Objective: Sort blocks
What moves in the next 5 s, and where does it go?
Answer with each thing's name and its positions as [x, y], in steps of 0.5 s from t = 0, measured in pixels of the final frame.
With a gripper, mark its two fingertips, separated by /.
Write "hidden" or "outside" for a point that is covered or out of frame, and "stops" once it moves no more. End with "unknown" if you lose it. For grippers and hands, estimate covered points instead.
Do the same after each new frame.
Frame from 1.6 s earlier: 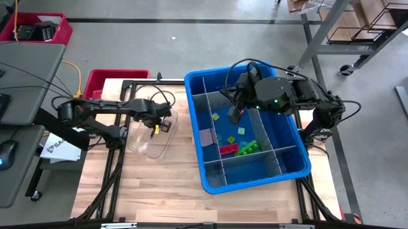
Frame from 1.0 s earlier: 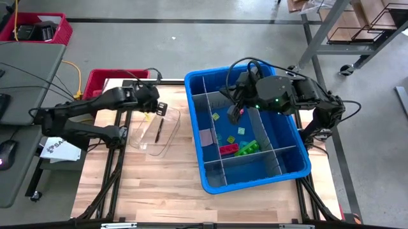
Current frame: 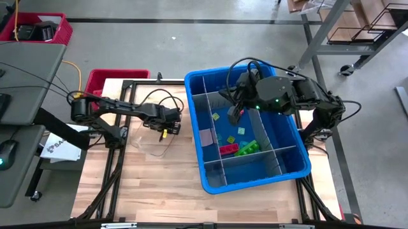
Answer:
clear plastic container: [155, 130] [155, 129] [155, 127] [155, 127] [155, 127] [156, 127] [156, 127] [156, 127] [156, 127] [151, 124] [146, 122]
black pen: [163, 130] [167, 120] [171, 110] [198, 87] [240, 54] hidden hidden hidden hidden hidden hidden
robot's left gripper: [159, 129]/[167, 131] [166, 130]/[166, 130] [166, 118]/[167, 118] [193, 79]/[193, 79] [243, 48]/[244, 48] [258, 63]/[261, 66] [257, 60]/[263, 69] [252, 66]/[257, 74] [199, 106]/[199, 106] [171, 128]/[171, 128] [177, 129]/[177, 129]
robot's right gripper: [219, 91]/[219, 91] [219, 94]/[219, 94] [219, 97]/[219, 97] [218, 94]/[218, 94] [225, 76]/[225, 76] [226, 74]/[226, 74] [226, 74]/[226, 74] [226, 75]/[226, 75] [231, 71]/[231, 71] [229, 76]/[229, 76] [230, 72]/[230, 72]

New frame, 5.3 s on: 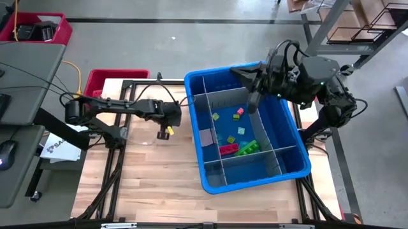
blue plastic bin: [246, 127] [246, 127] [246, 127] [246, 127] [239, 129] [230, 132] [214, 135] stops
short gray divider: [232, 97] [232, 97] [232, 97] [232, 97] [226, 99] [218, 102] [212, 104] stops
short gray divider: [250, 158] [250, 158] [250, 158] [250, 158] [243, 160] [232, 163] [213, 168] stops
long gray divider: [260, 126] [260, 126] [260, 126] [260, 126] [254, 128] [245, 130] [234, 135] stops
long gray divider: [214, 131] [214, 131] [214, 131] [214, 131] [207, 134] [197, 136] [184, 135] stops
long red block: [229, 149] [229, 149] [229, 149] [229, 149] [222, 152] [213, 154] [198, 155] stops
long green block: [247, 149] [247, 149] [247, 149] [247, 149] [241, 151] [232, 155] [217, 159] stops
small pink block: [240, 111] [240, 111] [240, 111] [240, 111] [234, 113] [227, 116] [221, 119] stops
small lime block: [215, 116] [215, 116] [215, 116] [215, 116] [209, 119] [202, 121] [195, 120] stops
small lime block: [231, 139] [231, 139] [231, 139] [231, 139] [225, 142] [217, 145] [204, 146] stops
small lime block: [236, 117] [236, 117] [236, 117] [236, 117] [230, 119] [223, 121] [215, 125] stops
small mint block: [241, 131] [241, 131] [241, 131] [241, 131] [235, 133] [228, 135] [217, 139] stops
robot's left gripper: [172, 124]/[172, 124] [171, 112]/[171, 112] [178, 88]/[178, 88] [171, 101]/[171, 101] [171, 107]/[171, 107] [159, 124]/[159, 124] [163, 126]/[163, 126] stops
robot's right gripper: [230, 69]/[230, 69] [231, 70]/[231, 70] [264, 63]/[264, 63] [287, 73]/[287, 73] [286, 103]/[286, 103] [279, 117]/[279, 117] [261, 131]/[261, 131] [267, 107]/[267, 107] [234, 96]/[237, 92] [233, 104]/[236, 94] [238, 102]/[240, 93]

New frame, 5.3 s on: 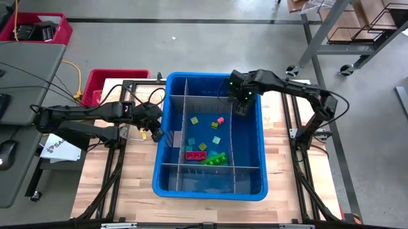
short gray divider: [212, 105] [215, 105] [227, 60] [247, 49] [273, 59] [281, 75] [277, 109] [271, 124] [267, 127] [274, 136] [275, 138]
robot's right gripper: [237, 106]/[239, 98] [240, 106]/[241, 106] [242, 80]/[242, 80] [272, 72]/[272, 72] [275, 89]/[275, 89] [287, 92]/[287, 92] [282, 121]/[282, 121] [273, 145]/[273, 145] [265, 148]/[270, 148] [269, 129]/[276, 129] [224, 117]/[232, 116]

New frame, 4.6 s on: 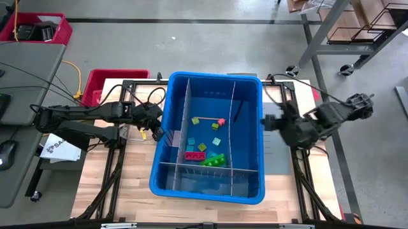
blue plastic bin: [210, 137] [210, 137] [210, 137] [210, 137] [215, 132] [218, 130] stops
short gray divider: [208, 169] [208, 169] [209, 169] [210, 169] [221, 159] [226, 154] [228, 152] stops
long gray divider: [231, 138] [232, 138] [232, 137] [233, 137] [234, 120] [235, 114] stops
long gray divider: [183, 134] [183, 134] [183, 134] [184, 134] [186, 135] [189, 135] [191, 135] stops
long red block: [195, 156] [196, 156] [196, 156] [196, 156] [201, 154] [205, 152] [207, 150] stops
long green block: [213, 161] [213, 161] [214, 161] [214, 160] [220, 154] [224, 151] [227, 150] stops
small pink block: [221, 122] hidden hidden hidden [214, 113] [216, 113] [218, 111] stops
small lime block: [202, 147] [202, 147] [203, 147] [203, 147] [205, 144] [208, 142] [211, 141] stops
small lime block: [215, 126] hidden hidden hidden [210, 119] [212, 118] [215, 117] stops
small mint block: [216, 141] [217, 141] [217, 141] [217, 141] [217, 135] [219, 131] [222, 130] stops
robot's left gripper: [165, 127]/[165, 127] [165, 127]/[165, 127] [165, 127]/[165, 127] [165, 127]/[165, 127] [165, 127]/[165, 127] [165, 127]/[165, 127] [169, 124]/[169, 126] [176, 142]/[170, 154] [170, 142]/[170, 156] [170, 162]/[171, 176] [177, 153]/[181, 167]
robot's right gripper: [261, 121]/[267, 122] [223, 115]/[230, 114] [223, 122]/[231, 121] [228, 124]/[229, 124] [221, 100]/[221, 100] [228, 96]/[228, 96] [228, 94]/[228, 94] stops

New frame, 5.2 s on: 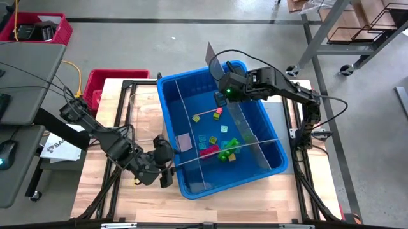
short gray divider: [228, 151] [226, 148] [224, 146] [221, 143] [217, 138] [209, 130] [201, 122] [187, 110] [185, 123] [187, 122] [192, 123]
long gray divider: [237, 113] [235, 111] [234, 112] [229, 119] [223, 119] [214, 108] [205, 97] [200, 91] [202, 109] [201, 106] [204, 110]
long red block: [209, 151] [208, 152] [206, 153] [205, 154] [203, 154] [201, 154] [200, 155] [200, 153] hidden hidden hidden
long green block: [228, 149] [226, 151] [223, 152] [221, 154] [220, 155] [220, 153] [221, 151] [218, 149] [222, 150] [222, 149] hidden
robot's left gripper: [181, 153]/[184, 167] [186, 156]/[186, 157] [182, 143]/[182, 143] [183, 125]/[183, 125] [185, 118]/[185, 118] [179, 117]/[179, 117] [179, 109]/[179, 109] [165, 98]/[165, 98] [160, 104]/[160, 104] stops
robot's right gripper: [229, 92]/[229, 92] [228, 93]/[228, 93] [226, 92]/[226, 92] [222, 100]/[222, 100] [214, 108]/[214, 108] [217, 95]/[220, 93] [239, 114]/[241, 110] [233, 121]/[236, 116] [228, 127]/[229, 121] [232, 132]/[232, 126] [226, 134]/[226, 128]

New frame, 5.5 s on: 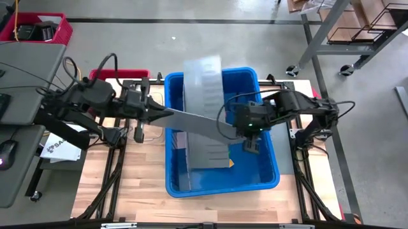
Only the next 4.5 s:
short gray divider: [197, 125] [212, 113] [226, 104] [229, 106] [237, 101] [261, 78] [282, 63] [282, 111] [279, 129] [276, 137]
long gray divider: [207, 114] [211, 135] stops
robot's left gripper: [177, 114]/[177, 114] [191, 94]/[191, 94] [199, 75]/[199, 75] [209, 74]/[209, 74] [209, 79]/[209, 81] [175, 69]/[175, 80] [150, 74]/[148, 86] [148, 79]/[146, 91] [150, 77]/[149, 89] [159, 79]/[158, 89]
robot's right gripper: [238, 134]/[238, 134] [248, 124]/[248, 124] [261, 121]/[261, 120] [254, 121]/[255, 118] [247, 117]/[247, 117] [265, 81]/[265, 81] [284, 66]/[284, 66] [280, 111]/[280, 111] [274, 138]/[275, 138] [279, 143]/[287, 141]

